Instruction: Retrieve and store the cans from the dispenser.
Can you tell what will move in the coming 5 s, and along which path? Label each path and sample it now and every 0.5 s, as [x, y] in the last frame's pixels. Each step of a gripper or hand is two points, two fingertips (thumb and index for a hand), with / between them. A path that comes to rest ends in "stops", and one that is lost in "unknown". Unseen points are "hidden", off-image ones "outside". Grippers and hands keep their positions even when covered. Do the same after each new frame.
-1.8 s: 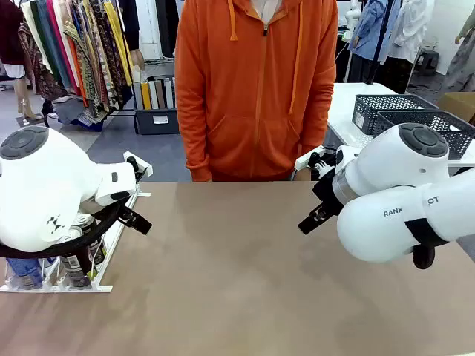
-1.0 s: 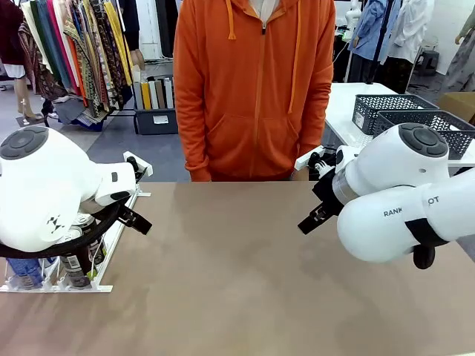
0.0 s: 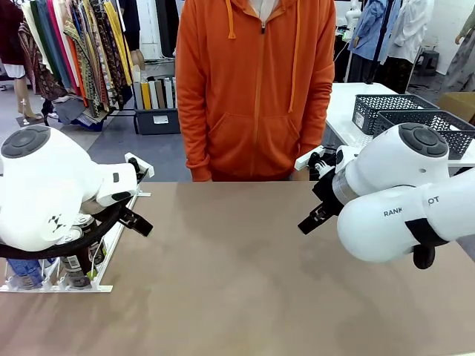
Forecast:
dark gray plastic basket: [424, 135] [424, 135] [424, 135] [424, 135] [421, 134] [414, 167] [408, 199] [401, 225] [395, 227] stops
hand on the left: outside outside outside [377, 143]/[379, 153] [410, 129]/[422, 139] [388, 146]/[395, 160] [365, 163]/[368, 182] [346, 177]/[345, 199] [330, 176]/[329, 196] [278, 168]/[279, 179] [206, 191]/[200, 202]
hand on the right: [293, 186]/[298, 195] [304, 182]/[308, 188] [314, 178]/[319, 182] [368, 112]/[369, 125] [380, 111]/[387, 114] [387, 135]/[399, 139] [395, 159]/[412, 163] [399, 179]/[420, 184] [387, 178]/[408, 182] [355, 170]/[373, 173] [301, 183]/[305, 191]
robot's left gripper: [149, 235]/[125, 219] [161, 222]/[136, 225] [28, 109]/[19, 147] outside outside outside [36, 184]/outside [41, 191]/outside [53, 214]/[11, 215] [63, 237]/[22, 238] [83, 234]/[45, 234]
robot's right gripper: [326, 213]/[302, 230] [333, 221]/[306, 220] [449, 163]/[446, 131] outside outside outside stops

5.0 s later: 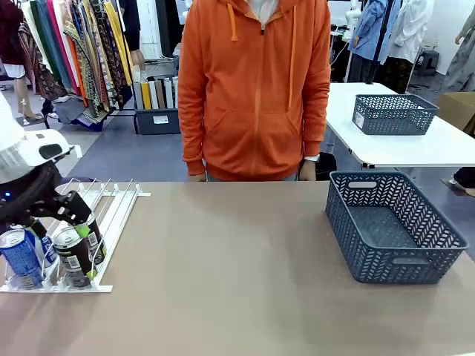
black drink can: [74, 257] [74, 257] [74, 257] [73, 257] [71, 255] [40, 233] [14, 204] [15, 197] [68, 187] [219, 218] [249, 248]
black drink can: [88, 237] [88, 237] [88, 237] [88, 237] [87, 238] [80, 249] [75, 257] stops
hand on the right: [301, 183]/[305, 191] [292, 185]/[298, 194] [295, 184]/[300, 192] [300, 183]/[304, 192] [308, 185]/[312, 194] [315, 187]/[319, 196] [316, 186]/[319, 195] [315, 186]/[319, 195] stops
robot's left gripper: [83, 234]/[45, 234] [87, 240]/[49, 241] [92, 246]/[54, 245] [91, 249]/[56, 248] [86, 250]/[62, 249] [64, 231]/[35, 229] [15, 182]/outside [14, 181]/outside [76, 176]/[43, 176] [256, 213]/[231, 204] [263, 255]/[242, 242]

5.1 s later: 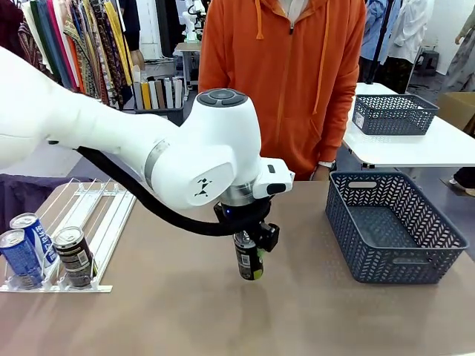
black drink can: [249, 253] [245, 253] [242, 252] [240, 253] [240, 253] [240, 253] [292, 212] [345, 186] [380, 196] [387, 198] [387, 198]
hand on the left: outside outside outside outside [259, 165]/[259, 177] [258, 216]/[228, 238] [303, 192]/[288, 213] [351, 169]/[357, 185] [389, 178]/[398, 191] [333, 155]/[340, 164] [243, 174]/[238, 185]
hand on the right: [312, 184]/[316, 193] [311, 184]/[316, 193] [310, 184]/[315, 193] [310, 184]/[315, 193] [310, 184]/[315, 193] [311, 180]/[318, 187] outside outside [320, 177]/[324, 182] [312, 180]/[317, 186] [297, 182]/[302, 190]
robot's left gripper: [262, 254]/[241, 241] [254, 244]/[235, 231] [254, 253]/[235, 240] [261, 246]/[233, 228] [241, 174]/[201, 163] [71, 143]/[44, 162] outside outside outside outside [32, 196]/[0, 209]

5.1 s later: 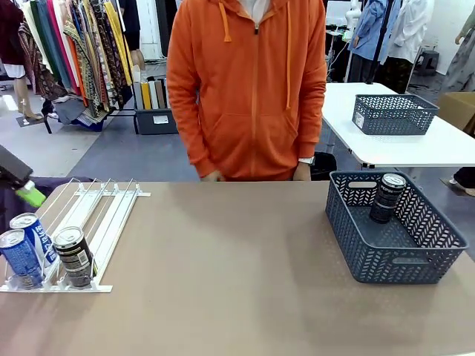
black drink can: [75, 257] [75, 257] [75, 257] [75, 257] [75, 257] [75, 257] [74, 257] [66, 248] [33, 210] [28, 193] [109, 217]
hand on the right: [294, 182]/[299, 191] [293, 183]/[298, 191] [292, 183]/[298, 192] [292, 184]/[297, 193] [302, 185]/[307, 194] [311, 186]/[315, 195] stops
robot's left gripper: [39, 204]/[5, 213] [54, 212]/[19, 215] [70, 230]/[36, 231] [85, 240]/[49, 238] [92, 245]/[57, 242] [92, 251]/[57, 248] [87, 254]/[64, 252] [85, 250]/[61, 248] [44, 202]/[15, 200] [13, 175]/outside [33, 181]/[3, 181]

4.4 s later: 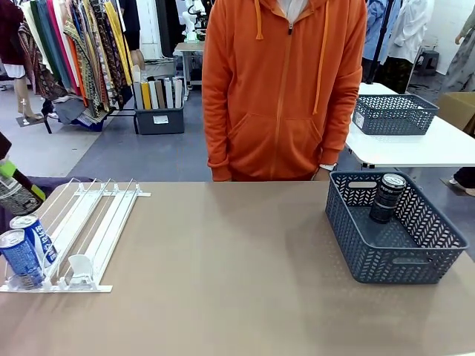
black drink can: [12, 188] [93, 212] [174, 236] [239, 255] [239, 257] [239, 258] [240, 257] [243, 256] [245, 254] [288, 235] [340, 212]
hand on the left: outside outside outside outside outside outside outside outside [260, 241]/[243, 260] [299, 221]/[292, 237] [349, 195]/[353, 208]
hand on the right: [314, 187]/[318, 196] [314, 187]/[318, 196] [314, 187]/[318, 196] [314, 187]/[318, 196] [313, 187]/[317, 196] [312, 187]/[317, 196] [312, 186]/[317, 194] [312, 183]/[317, 190] [312, 179]/[318, 186] stops
robot's left gripper: [13, 174]/outside [23, 180]/outside [169, 193]/[142, 189] [255, 259]/[232, 249] [255, 264]/[232, 253] [255, 261]/[230, 249] [261, 219]/[224, 209] [119, 137]/[90, 153] outside outside outside

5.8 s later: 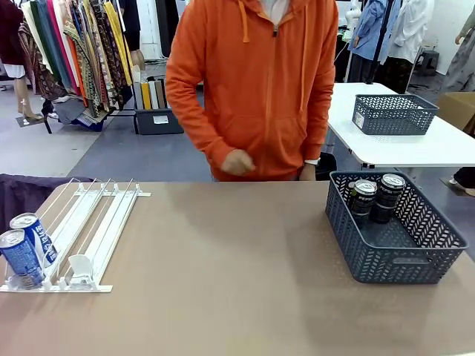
black drink can: [387, 198] [387, 198] [387, 198] [387, 198] [387, 198] [390, 191] [406, 156] [418, 136] [413, 133] stops
black drink can: [361, 203] [361, 203] [361, 203] [361, 203] [361, 203] [367, 197] [393, 157] [403, 130] [397, 129] stops
blue drink can: [22, 259] [22, 259] [22, 259] [22, 259] [22, 259] [22, 259] [21, 259] [19, 259] [13, 249] [4, 234] hidden
blue drink can: [34, 240] [34, 240] [34, 240] [34, 240] [34, 240] [34, 240] [34, 240] [34, 240] [33, 243] [28, 252] [22, 260]
dark gray plastic basket: [396, 227] [396, 227] [396, 227] [396, 227] [396, 227] [401, 219] [424, 173] [432, 139] [425, 136] stops
hand on the left: [253, 168]/[246, 173] [198, 191]/[192, 200] outside outside [319, 167]/[319, 188] [347, 174]/[350, 196] [394, 149]/[403, 160] [424, 129]/[437, 136] [399, 136]/[407, 142] [365, 145]/[367, 154] outside
hand on the right: [300, 182]/[305, 191] [290, 185]/[295, 194] [298, 183]/[303, 192] [344, 175]/[352, 183] [401, 168]/[414, 176] [403, 174]/[418, 180] [398, 133]/[412, 138] [393, 113]/[401, 113] [382, 111]/[386, 119] [342, 139]/[344, 152] [295, 182]/[301, 190]
robot's left gripper: outside outside outside [14, 234]/outside [25, 243]/outside [34, 253]/[1, 249] [37, 255]/[7, 251] [34, 255]/[14, 252] [31, 248]/[11, 245] outside outside

